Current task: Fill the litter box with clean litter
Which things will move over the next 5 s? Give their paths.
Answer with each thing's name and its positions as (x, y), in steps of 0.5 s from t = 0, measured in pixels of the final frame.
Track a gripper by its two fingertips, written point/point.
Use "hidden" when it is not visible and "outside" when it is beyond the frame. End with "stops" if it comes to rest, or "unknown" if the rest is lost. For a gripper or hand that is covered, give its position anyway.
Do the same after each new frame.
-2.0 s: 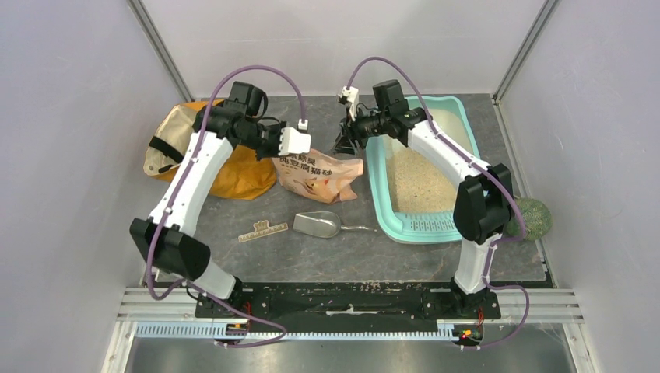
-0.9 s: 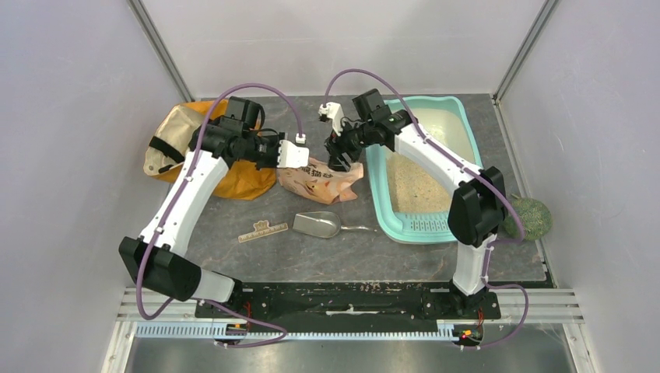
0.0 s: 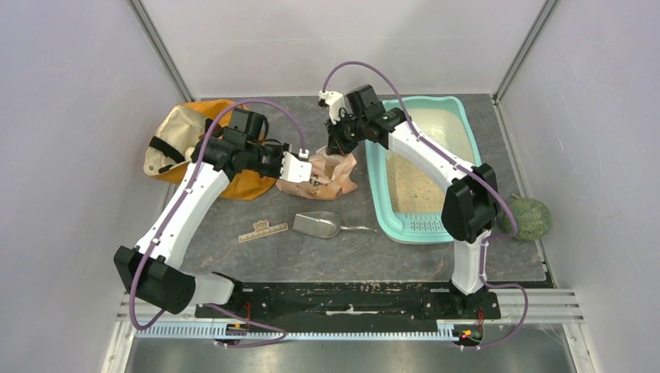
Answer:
pink cat litter bag: (319, 175) (315, 174) (315, 173) (315, 174) (316, 173) (319, 173) (317, 171) (317, 170) (316, 165) (314, 160) (313, 160)
robot's left gripper: (294, 165)/(294, 165) (302, 162)/(302, 162) (302, 162)/(302, 162) (302, 161)/(302, 161) (303, 159)/(303, 159) (303, 157)/(303, 157) (301, 155)/(301, 155) (300, 141)/(301, 165) (294, 132)/(299, 162) (264, 113)/(284, 144) (236, 119)/(265, 141)
robot's right gripper: (329, 151)/(329, 151) (322, 147)/(322, 147) (318, 147)/(335, 135) (339, 153)/(357, 139) (343, 157)/(343, 157) (335, 156)/(335, 156) (344, 140)/(357, 132) (367, 187)/(374, 168) (370, 213)/(370, 190) (353, 233)/(351, 210) (353, 238)/(350, 226)

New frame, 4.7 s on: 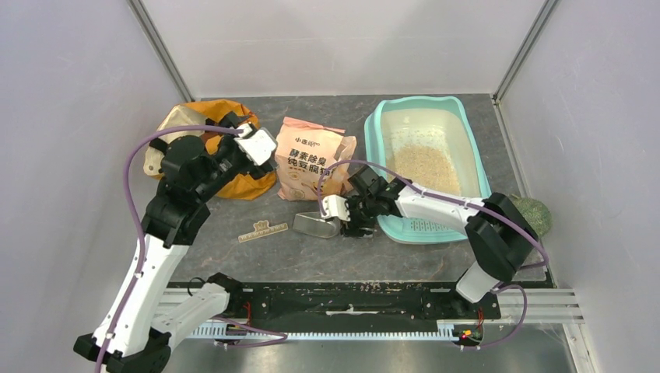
metal scoop: (326, 225) (323, 221) (321, 204) (325, 157) (329, 157) (328, 140) (324, 124) (326, 120) (330, 119) stops
robot's left gripper: (251, 116)/(276, 144) (228, 120)/(259, 138) (237, 118)/(267, 132) (287, 124)/(300, 133) (306, 150)/(312, 152) (316, 146)/(316, 146) (309, 122)/(309, 122) (311, 119)/(311, 119) (314, 118)/(314, 118) (318, 119)/(318, 119) (314, 120)/(320, 119)
robot's right gripper: (353, 237)/(350, 216) (352, 234)/(350, 230) (344, 207)/(344, 201) (359, 171)/(361, 165) (363, 171)/(364, 165) (361, 165)/(374, 133) (357, 118)/(367, 118) (360, 106)/(365, 112) (359, 109)/(364, 114) (361, 114)/(363, 117) (360, 115)/(363, 117)

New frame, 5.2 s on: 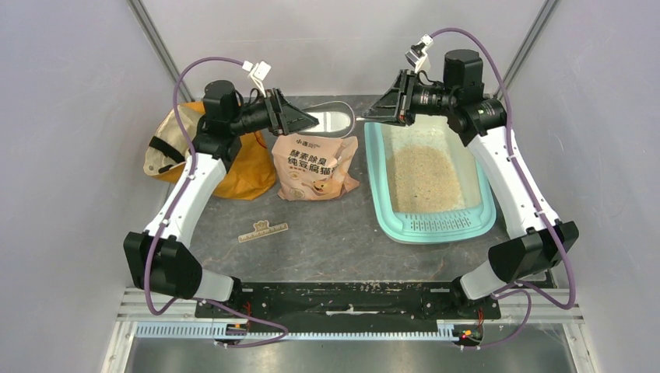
robot's right gripper: (364, 113)/(366, 116) (363, 114)/(365, 116) (363, 117)/(366, 122) (371, 121)/(374, 125) (368, 116)/(370, 121) (366, 116)/(367, 121) (366, 118)/(366, 121) (365, 120)/(366, 122) (365, 120)/(367, 124) (366, 123)/(367, 126) (366, 127)/(367, 129)

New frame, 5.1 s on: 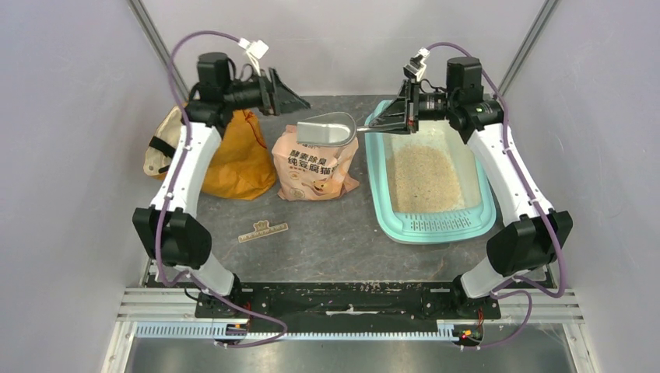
pink cat litter bag: (315, 166) (315, 166) (315, 167) (315, 168) (314, 169) (313, 175) (312, 178) (313, 181) stops
metal scoop: (337, 129) (360, 117) (372, 112) (377, 113) (381, 117) (381, 130) (366, 144) (364, 151) (361, 159) (354, 164) (348, 161)
robot's left gripper: (299, 104)/(309, 105) (288, 100)/(299, 109) (312, 125)/(319, 135) (314, 139)/(316, 144) (309, 130)/(309, 130) (303, 161)/(303, 161) (305, 161)/(305, 161) (307, 164)/(307, 164) (308, 163)/(308, 163) (309, 162)/(309, 162) (309, 168)/(309, 168)
robot's right gripper: (371, 124)/(372, 127) (398, 109)/(399, 112) (404, 110)/(405, 114) (407, 110)/(409, 113) (410, 111)/(413, 114) (409, 125)/(412, 126) (393, 129)/(396, 129) (382, 146)/(386, 145) (378, 147)/(382, 144) (369, 152)/(373, 148) (362, 150)/(366, 147)

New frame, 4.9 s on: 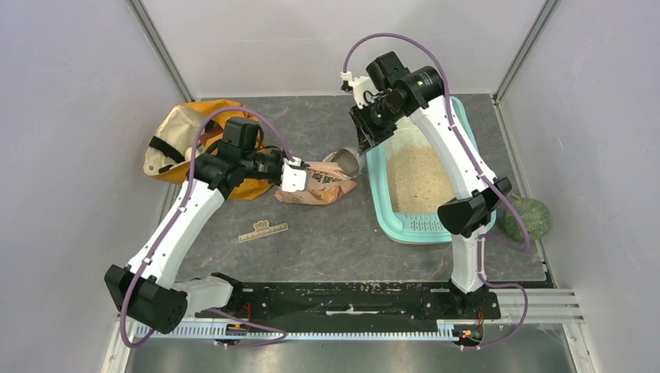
pink cat litter bag: (315, 183) (315, 181) (317, 180) (316, 180) (310, 183) (307, 181) (311, 179) (331, 173) stops
metal scoop: (349, 161) (345, 163) (341, 169) (338, 174) (327, 175) (323, 170) (326, 167) (345, 159) (365, 157) (381, 155) (401, 160)
robot's left gripper: (309, 168)/(309, 168) (309, 162)/(309, 162) (312, 162)/(312, 162) (313, 164)/(313, 164) (313, 166)/(313, 166) (312, 164)/(312, 164) (315, 155)/(315, 155) (330, 151)/(330, 151) stops
robot's right gripper: (362, 151)/(366, 148) (353, 155)/(358, 153) (349, 162)/(354, 161) (345, 169)/(350, 169) (339, 170)/(343, 172) (342, 159)/(344, 161) (353, 155)/(354, 158) (369, 152)/(371, 155) (391, 150)/(392, 153) (413, 150)/(413, 154) (432, 157)/(432, 161)

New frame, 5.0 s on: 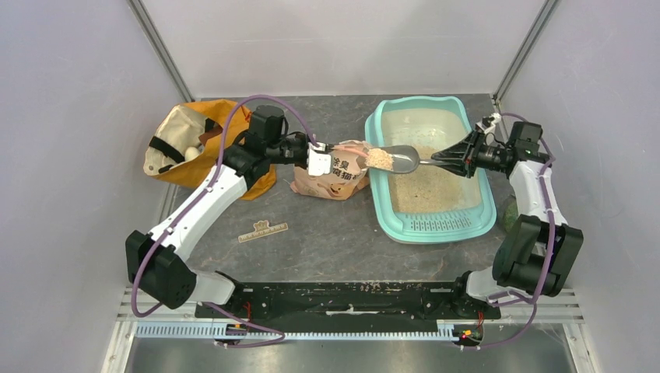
metal scoop: (401, 160) (436, 154) (458, 152) (447, 139) (402, 140) (379, 154) (369, 155) (359, 161) (354, 165) (341, 167) (336, 164)
robot's right gripper: (433, 157)/(433, 161) (469, 146)/(470, 150) (472, 144)/(477, 145) (457, 127)/(463, 127) (418, 123)/(422, 124) (396, 140)/(400, 140) (374, 142)/(379, 141) (362, 150)/(367, 149) (360, 155)/(365, 155) (348, 159)/(351, 161) (344, 156)/(346, 158)

